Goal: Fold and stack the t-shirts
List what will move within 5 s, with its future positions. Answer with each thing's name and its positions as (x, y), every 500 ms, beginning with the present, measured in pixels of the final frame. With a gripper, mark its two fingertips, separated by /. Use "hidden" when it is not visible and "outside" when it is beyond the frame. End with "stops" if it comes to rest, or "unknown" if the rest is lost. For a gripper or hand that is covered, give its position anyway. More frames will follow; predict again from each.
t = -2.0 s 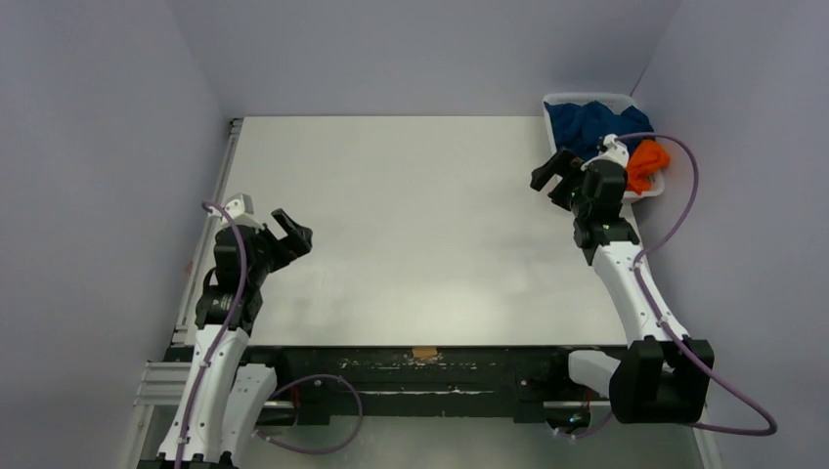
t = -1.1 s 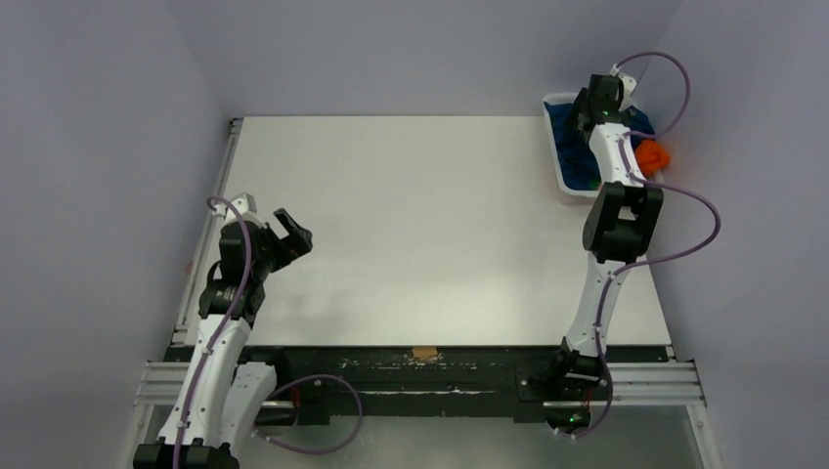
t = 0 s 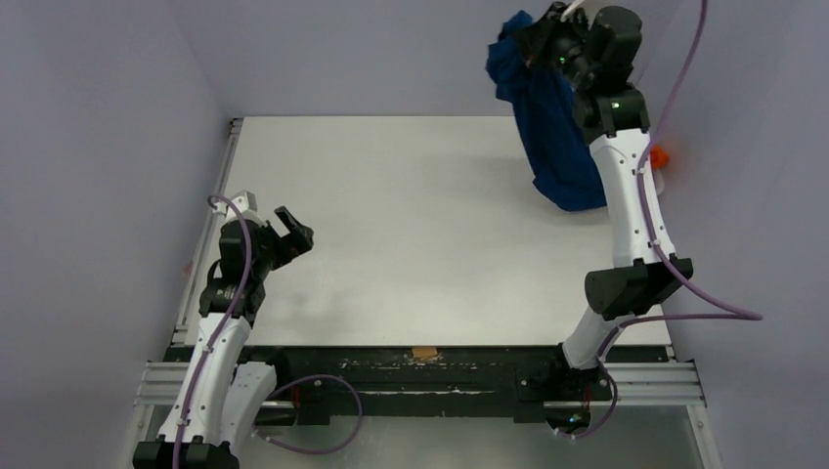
dark blue t-shirt: (557, 119) (381, 145) (423, 238) (424, 240) (424, 240) (424, 239) (424, 237) (418, 225) (409, 202) (422, 203) (447, 210)
robot's left gripper: (278, 247)/(309, 231) (270, 255)/(301, 235) (278, 263)/(306, 240) (303, 247)/(331, 228) (307, 267)/(333, 251) (318, 254)/(331, 246) (327, 245)/(327, 245) (326, 218)/(326, 218) (274, 186)/(274, 186) (236, 192)/(236, 192) (265, 161)/(265, 161)
robot's right gripper: (519, 31)/(519, 31) (447, 88)/(447, 88) (489, 188)/(524, 193) (452, 226)/(486, 226) (440, 285)/(469, 279) (449, 294)/(475, 289) (459, 287)/(466, 287) (477, 230)/(477, 230) (546, 141)/(546, 141) (634, 74)/(634, 74) (584, 17)/(584, 17)

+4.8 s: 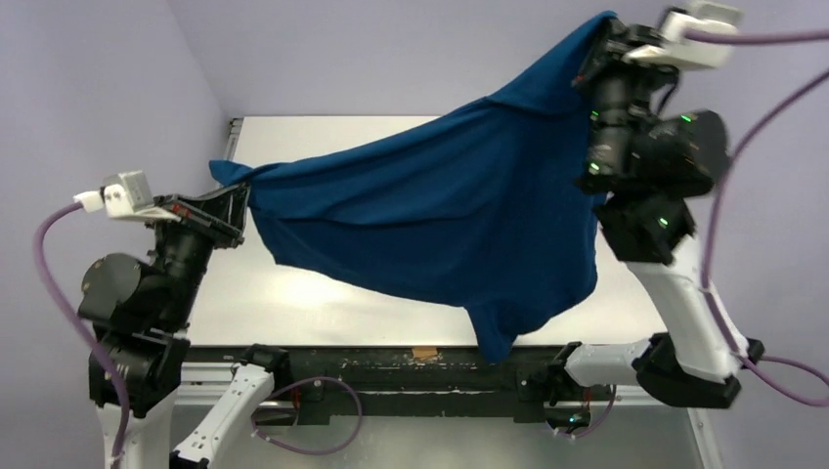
dark blue t-shirt: (447, 207) (447, 217) (447, 227) (447, 227) (447, 227) (447, 227) (447, 227) (448, 227) (435, 233) (429, 237) (429, 237)
robot's left gripper: (245, 180)/(245, 180) (306, 167)/(330, 155) (293, 184)/(325, 166) (292, 262)/(322, 243) (308, 279)/(322, 267) (318, 283)/(325, 278) (316, 270)/(324, 262) (319, 259)/(319, 259) (308, 289)/(308, 289) (300, 303)/(300, 303) (300, 302)/(300, 302)
robot's right gripper: (607, 15)/(607, 15) (521, 78)/(522, 78) (480, 124)/(512, 128) (486, 169)/(518, 177) (493, 186)/(524, 196) (504, 218)/(537, 228) (508, 238)/(540, 248) (503, 245)/(536, 254) (500, 277)/(529, 280) (488, 336)/(510, 336) (495, 347)/(512, 348)

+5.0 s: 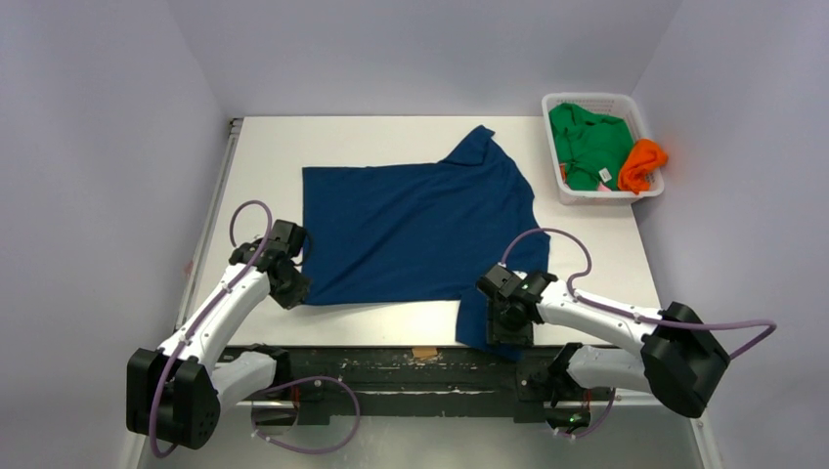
robot's left gripper: (300, 302)/(300, 302) (300, 300)/(300, 300) (293, 314)/(293, 314) (297, 296)/(297, 296) (297, 274)/(297, 274) (296, 255)/(297, 253) (289, 252)/(315, 225) (295, 267)/(323, 242) (295, 267)/(323, 242) (327, 256)/(356, 235) (329, 267)/(358, 247)
robot's right gripper: (496, 346)/(511, 347) (506, 341)/(506, 341) (514, 359)/(514, 359) (494, 292)/(494, 292) (502, 237)/(502, 237) (498, 209)/(499, 209) (482, 205)/(511, 209) (460, 236)/(486, 240) (425, 186)/(450, 187) (465, 239)/(497, 240) (474, 247)/(505, 252)

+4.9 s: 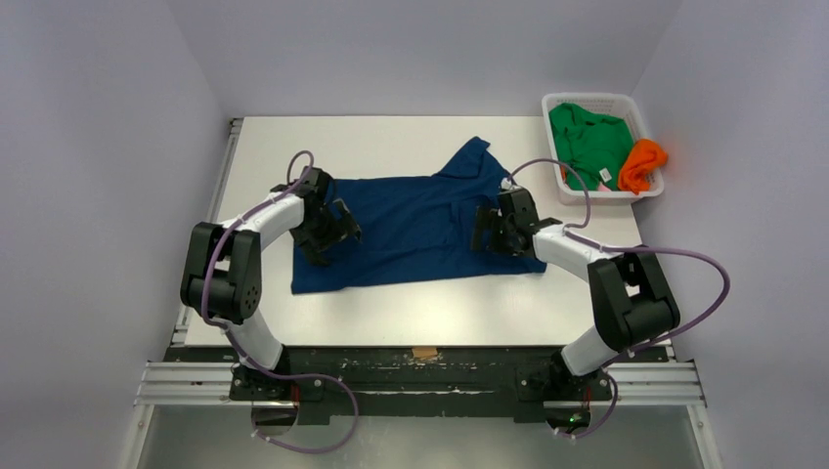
dark blue t-shirt: (421, 228) (422, 233) (429, 247) stops
robot's left gripper: (330, 264)/(359, 244) (331, 274)/(360, 254) (335, 291)/(364, 269) (328, 274)/(358, 253) (297, 191)/(322, 167) (301, 195)/(318, 171) (314, 198)/(324, 185) (315, 202)/(319, 198) (314, 202)/(314, 202) (315, 197)/(315, 197) (318, 196)/(318, 196)
robot's right gripper: (473, 245)/(505, 249) (478, 261)/(509, 266) (488, 283)/(521, 289) (484, 238)/(517, 244) (471, 182)/(503, 190) (476, 179)/(508, 189) (479, 177)/(512, 186) (484, 183)/(516, 192) (490, 183)/(523, 192) (489, 162)/(520, 172) (494, 163)/(518, 173)

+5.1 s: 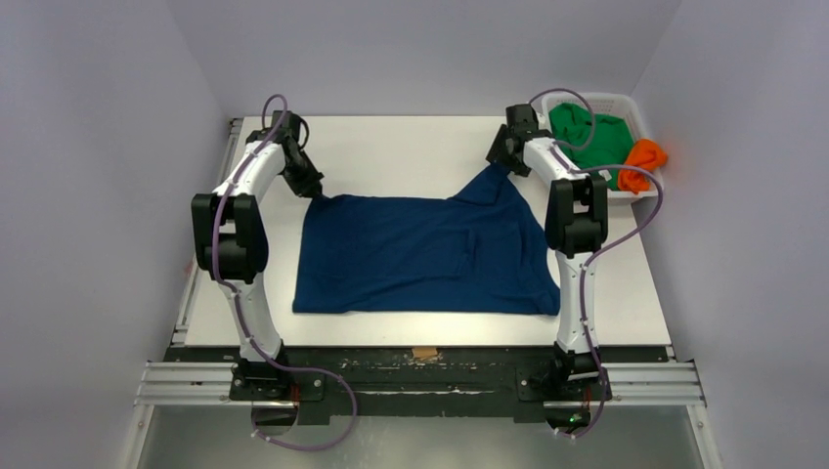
dark blue t-shirt: (429, 251) (429, 251) (429, 250) (430, 254) (430, 268) (429, 271) (427, 273) (427, 273) (427, 273) (427, 270) (419, 250)
robot's left gripper: (321, 197)/(321, 197) (322, 197)/(322, 197) (321, 195)/(321, 195) (314, 209)/(314, 209) (307, 245)/(307, 245) (301, 257)/(301, 257) (301, 248)/(301, 248) (297, 251)/(299, 250) (289, 255)/(320, 233) (328, 280)/(358, 261) (355, 293)/(386, 276)
robot's right gripper: (494, 160)/(514, 169) (495, 163)/(497, 164) (505, 161)/(505, 161) (526, 172)/(526, 172) (543, 221)/(543, 221) (548, 256)/(548, 256) (544, 280)/(570, 289) (526, 252)/(551, 263) (498, 251)/(527, 260) (486, 262)/(513, 273) (470, 206)/(496, 216)

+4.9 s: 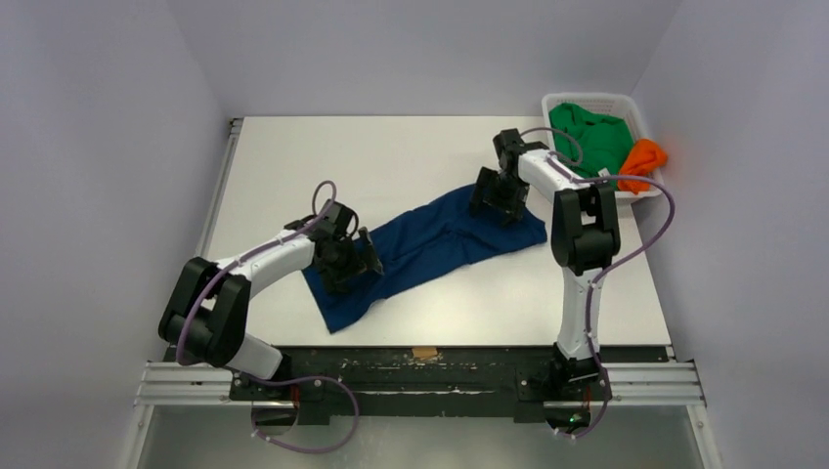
dark blue t-shirt: (421, 253) (406, 230) (400, 228) (400, 228) (400, 228) (400, 228) (398, 234) (399, 216) (398, 203) stops
robot's left gripper: (351, 292)/(382, 274) (381, 301)/(414, 286) (405, 303)/(439, 292) (337, 314)/(373, 303) (343, 333)/(363, 328) (362, 329)/(362, 329) (356, 337)/(356, 337) (365, 278)/(365, 278) (362, 223)/(362, 223) (369, 205)/(369, 205) (349, 204)/(379, 191)
robot's right gripper: (474, 214)/(499, 224) (427, 150)/(451, 160) (389, 142)/(412, 149) (427, 170)/(455, 173) (427, 321)/(447, 315) (426, 334)/(436, 331) (437, 334)/(437, 334) (435, 279)/(435, 279) (429, 226)/(429, 226) (431, 204)/(431, 204) (420, 192)/(442, 197)

